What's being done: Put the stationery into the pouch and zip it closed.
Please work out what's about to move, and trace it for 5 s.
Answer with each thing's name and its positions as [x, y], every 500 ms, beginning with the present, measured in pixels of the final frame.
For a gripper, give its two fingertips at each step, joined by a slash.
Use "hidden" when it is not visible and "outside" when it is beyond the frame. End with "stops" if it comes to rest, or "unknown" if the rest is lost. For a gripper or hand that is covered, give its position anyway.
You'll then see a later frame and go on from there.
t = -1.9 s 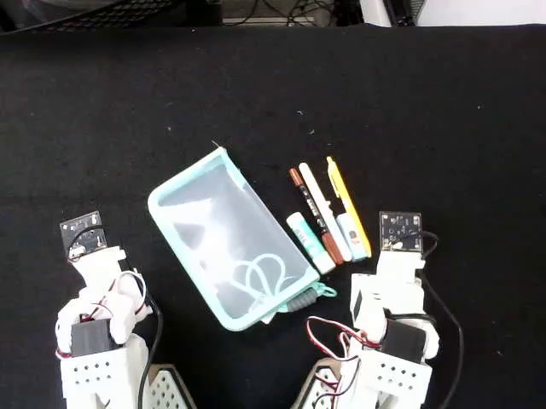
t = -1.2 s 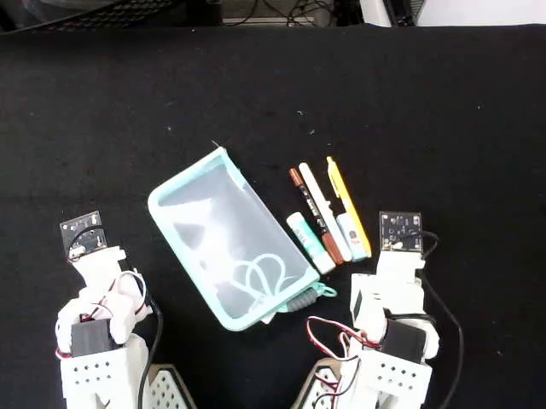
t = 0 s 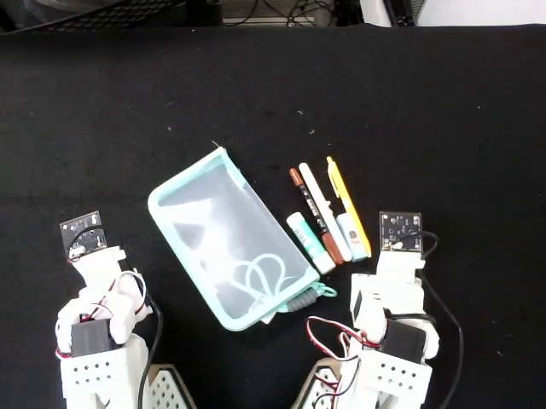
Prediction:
clear pouch with mint trim: [233, 239] [233, 239] [233, 239] [230, 238] [222, 234] [216, 228] [213, 228] [211, 226] [204, 215] [203, 199] [203, 199]
left gripper: [116, 283]/[125, 280] [116, 283]/[125, 280] [116, 283]/[125, 280] [121, 282]/[130, 279] [141, 276]/[150, 276] [144, 270]/[153, 272] [113, 271]/[122, 271] stops
right gripper: [379, 279]/[387, 280] [379, 279]/[387, 280] [379, 279]/[387, 280] [360, 279]/[368, 278] [301, 280]/[308, 275] [280, 292]/[288, 285] [270, 296]/[281, 286] [257, 308]/[270, 293] [255, 293]/[265, 281] [265, 272]/[275, 263] [263, 284]/[273, 274]

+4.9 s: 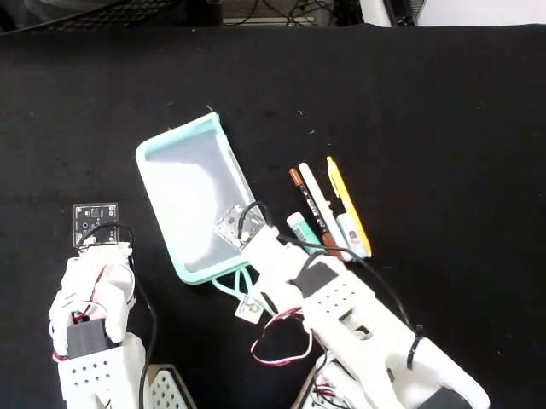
clear pouch with mint trim: [203, 199] [203, 199] [204, 199] [206, 200] [206, 200] [206, 200] [206, 200] [205, 198] [204, 193] [202, 187] [201, 184]
right gripper: [261, 285]/[270, 275] [270, 281]/[279, 272] [278, 278]/[287, 269] [277, 271]/[286, 262] [279, 279]/[288, 271] [277, 277]/[286, 268] [275, 274]/[284, 265] [274, 270]/[282, 262] [272, 263]/[281, 255] [270, 256]/[280, 248] [269, 249]/[279, 241]

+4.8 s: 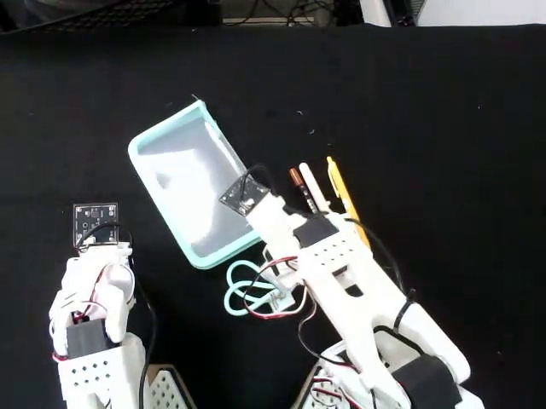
clear pouch with mint trim: [201, 184] [201, 184] [201, 183] [208, 192] [212, 198] [212, 198] [197, 180] [190, 179] [190, 182] [193, 186] [197, 171]
left gripper: [113, 271]/[122, 271] [113, 271]/[122, 271] [113, 271]/[122, 271] [113, 271]/[122, 271] [113, 271]/[122, 271] [113, 271]/[122, 271] [113, 271]/[122, 271] [113, 271]/[122, 271] [113, 271]/[122, 271] [113, 271]/[122, 271] [123, 231]/[136, 231]
right gripper: [269, 252]/[279, 244] [269, 245]/[279, 236] [269, 238]/[279, 229] [277, 253]/[287, 244] [279, 256]/[289, 247] [271, 242]/[282, 233] [261, 220]/[272, 211] [251, 228]/[260, 221] [251, 230]/[258, 224] [253, 230]/[259, 225] [244, 191]/[250, 186]

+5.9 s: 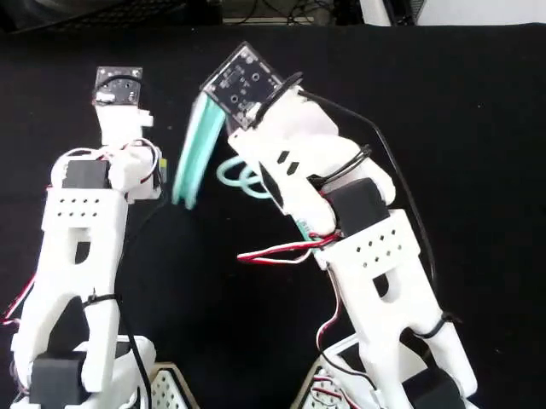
clear pouch with mint trim: [205, 144] [199, 154] [194, 163] [196, 174] [196, 179] [193, 176] [189, 173] [189, 170] [189, 169] [189, 169] [195, 157]
left gripper: [142, 159]/[160, 159] [122, 164]/[144, 162] [103, 169]/[127, 166] [116, 177]/[140, 175] [128, 183]/[152, 184] [129, 185]/[152, 189] [127, 186]/[151, 191] [126, 192]/[156, 200] [119, 187]/[160, 198] [153, 196]/[187, 211] [151, 189]/[184, 203]
right gripper: [227, 122]/[233, 117] [211, 144]/[217, 138] [196, 165]/[202, 159] [199, 173]/[205, 168] [201, 185]/[207, 179] [197, 205]/[203, 199] [192, 218]/[198, 212] [193, 212]/[199, 206] stops

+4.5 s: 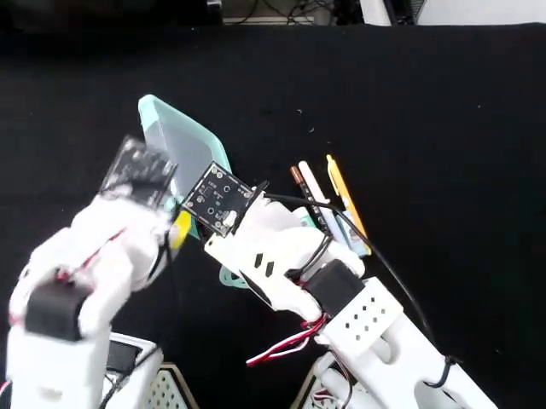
clear pouch with mint trim: [189, 169] [195, 157] [198, 153] [193, 165] [195, 166] [214, 175] [218, 176] [212, 171] [205, 166] stops
left gripper: [153, 196]/[187, 211] [151, 189]/[184, 203] [151, 185]/[184, 198] [144, 191]/[183, 204] [160, 198]/[189, 215] [161, 193]/[191, 208] [150, 189]/[184, 199] [144, 189]/[183, 196] [139, 188]/[181, 193] [159, 184]/[200, 191] [157, 181]/[194, 187]
right gripper: [195, 212]/[200, 206] [195, 211]/[201, 206] [195, 211]/[201, 205] [199, 218]/[205, 212] [207, 222]/[213, 216] [202, 212]/[208, 206] [193, 200]/[199, 194] [195, 190]/[201, 184] [200, 183]/[206, 178] stops

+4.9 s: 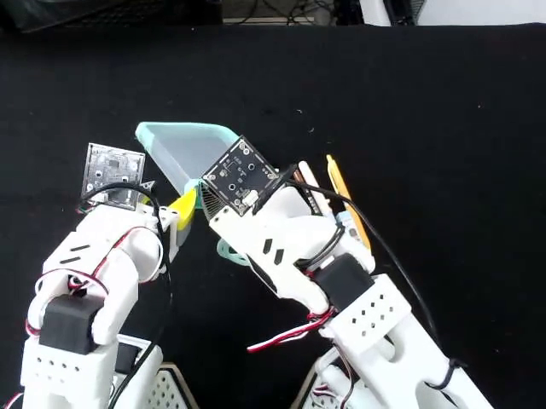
clear pouch with mint trim: [205, 165] [203, 159] [203, 155] [204, 153] [203, 157] [172, 159] [169, 167] [173, 169] [177, 171] stops
brown marker: [317, 216] [317, 216] hidden hidden hidden hidden hidden hidden [317, 216] hidden [305, 213]
left gripper: [155, 181]/[195, 187] [164, 181]/[187, 186] [159, 179]/[172, 181] [144, 174]/[152, 175] [127, 167]/[135, 167] [102, 169]/[110, 169] [100, 166]/[108, 164] [103, 168]/[111, 167] [106, 170]/[114, 169] stops
right gripper: [200, 183]/[206, 178] [200, 185]/[206, 180] [211, 181]/[217, 176] [229, 172]/[234, 167] [258, 146]/[269, 140] [226, 134]/[234, 130] [227, 158]/[234, 154] [254, 173]/[267, 167] [281, 187]/[301, 179] [281, 193]/[300, 183] [277, 194]/[291, 185]

